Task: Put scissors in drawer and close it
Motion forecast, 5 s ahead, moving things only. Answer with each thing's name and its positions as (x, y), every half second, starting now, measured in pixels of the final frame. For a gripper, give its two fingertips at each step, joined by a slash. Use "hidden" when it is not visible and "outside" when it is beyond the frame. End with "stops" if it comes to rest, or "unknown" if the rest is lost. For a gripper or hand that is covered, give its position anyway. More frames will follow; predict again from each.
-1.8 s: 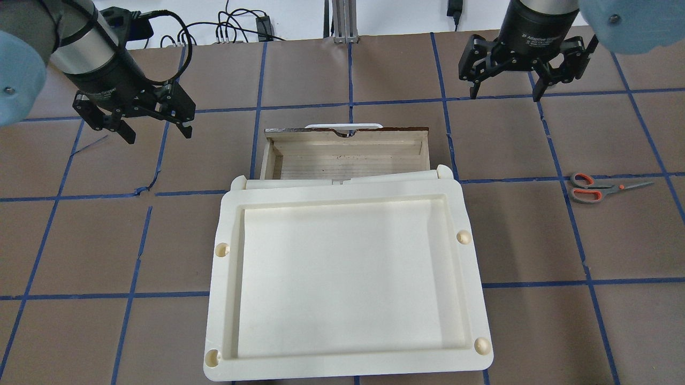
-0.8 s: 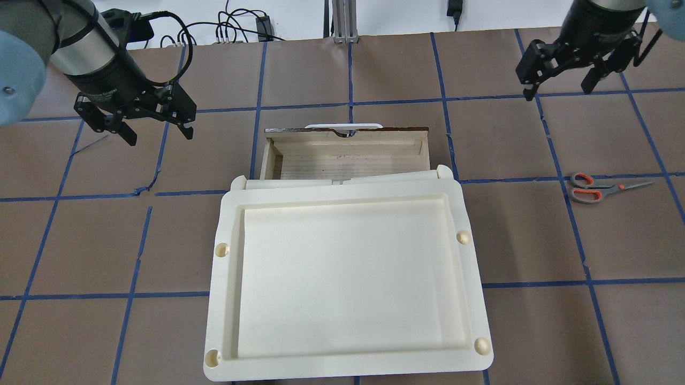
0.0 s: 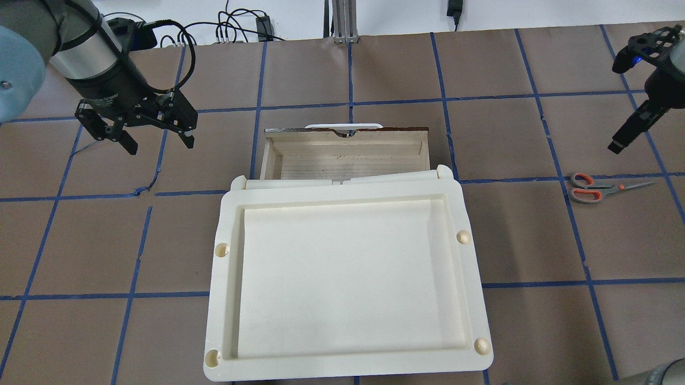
orange and grey scissors: (606, 188) (606, 188) (606, 188) (606, 188) (606, 188) (606, 188) (605, 186) (605, 181) (603, 158) (578, 126) (489, 86)
robot's right gripper: (613, 148)/(639, 125) (626, 178)/(634, 143) (614, 195)/(609, 159) (611, 198)/(600, 163) (610, 201)/(598, 167) (613, 198)/(603, 170) (611, 193)/(605, 177) (614, 185)/(610, 174) (614, 158)/(612, 146) (568, 117)/(567, 104) (491, 94)/(491, 80)

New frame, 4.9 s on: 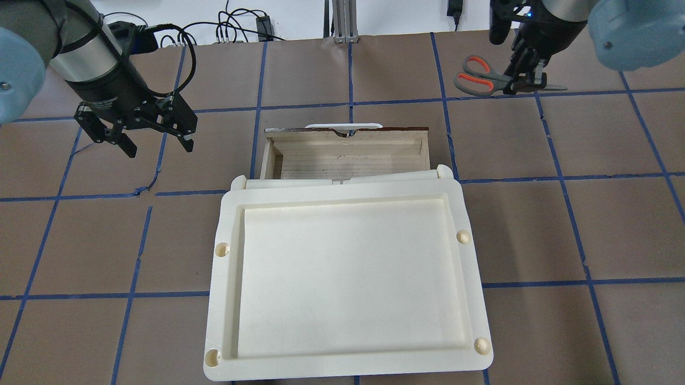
orange and grey scissors: (505, 81) (418, 106) (360, 122) (345, 134) (338, 144) (338, 150) (338, 158) (340, 166) (340, 172) stops
robot's right gripper: (509, 93)/(508, 79) (412, 118)/(413, 104) (359, 134)/(360, 120) (348, 143)/(348, 130) (342, 156)/(342, 143) (342, 161)/(343, 149) (342, 170)/(343, 157) (343, 174)/(344, 160) (343, 170)/(347, 141) (387, 123)/(400, 90) (464, 93)/(500, 69)

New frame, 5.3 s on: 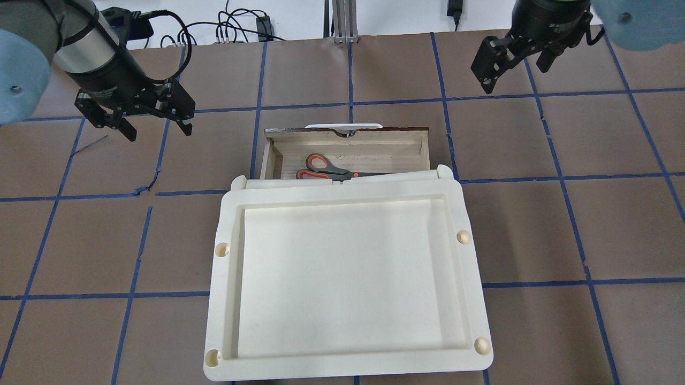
orange and grey scissors: (340, 172) (340, 172) (340, 172) (340, 172) (340, 172) (340, 172) (339, 173) (333, 180) (334, 188) hidden hidden
wooden drawer with white handle: (346, 158) (346, 158) (346, 158) (346, 158) (346, 158) (346, 158) (344, 159) (340, 166) (339, 175) (340, 184) (340, 192)
robot's left gripper: (136, 136)/(188, 130) (185, 114)/(230, 110) (221, 94)/(260, 89) (244, 101)/(281, 96) (256, 115)/(293, 111) (256, 129)/(293, 125) (254, 134)/(292, 130) (253, 142)/(291, 137) (251, 150)/(290, 145) (250, 160)/(290, 155) (251, 169)/(291, 162)
robot's right gripper: (487, 89)/(540, 71) (464, 98)/(522, 93) (467, 100)/(524, 97) (467, 105)/(524, 103) (472, 105)/(530, 103) stops

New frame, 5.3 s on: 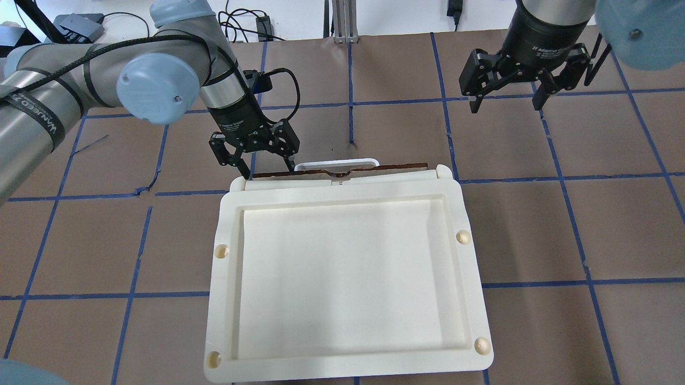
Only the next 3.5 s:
robot's left gripper: (249, 174)/(290, 167) (246, 182)/(288, 174) (245, 184)/(288, 177) (245, 189)/(287, 181) (244, 184)/(287, 176) (227, 143)/(271, 137) (178, 106)/(228, 100) (135, 102)/(191, 100)

